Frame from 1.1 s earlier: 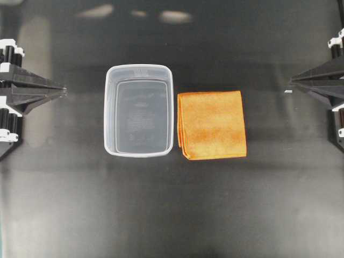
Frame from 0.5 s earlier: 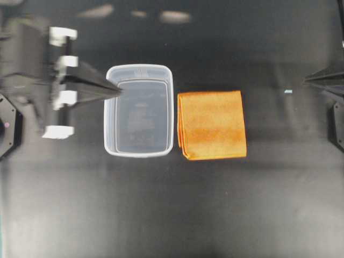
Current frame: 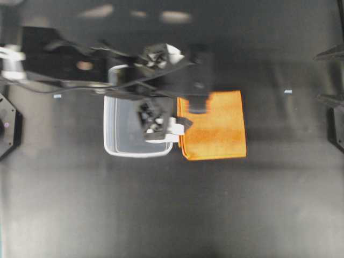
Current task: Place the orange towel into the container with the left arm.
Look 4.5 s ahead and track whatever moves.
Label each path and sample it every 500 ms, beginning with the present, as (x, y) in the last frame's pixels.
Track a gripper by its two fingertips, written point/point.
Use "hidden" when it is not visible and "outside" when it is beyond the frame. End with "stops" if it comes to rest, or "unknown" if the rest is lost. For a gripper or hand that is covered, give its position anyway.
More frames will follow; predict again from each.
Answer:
orange towel: (212, 125) (212, 125) (212, 125) (211, 124) (183, 111) (146, 100) (136, 103) (139, 108) (141, 114) (141, 114)
left gripper: (198, 80)/(192, 123) (217, 95)/(216, 134) (217, 97)/(216, 133) (214, 113)/(214, 118) (185, 99)/(185, 103) (146, 86)/(145, 91) (134, 87)/(132, 98) (139, 77)/(134, 111) (141, 72)/(134, 114) (123, 71)/(118, 109)
right gripper: (314, 58)/(317, 97) (317, 56)/(321, 95) (318, 55)/(322, 94) (317, 56)/(321, 95) (318, 56)/(322, 95) (320, 55)/(324, 95) (320, 55)/(324, 94) (321, 54)/(325, 94) (321, 55)/(325, 94) (319, 56)/(323, 95)

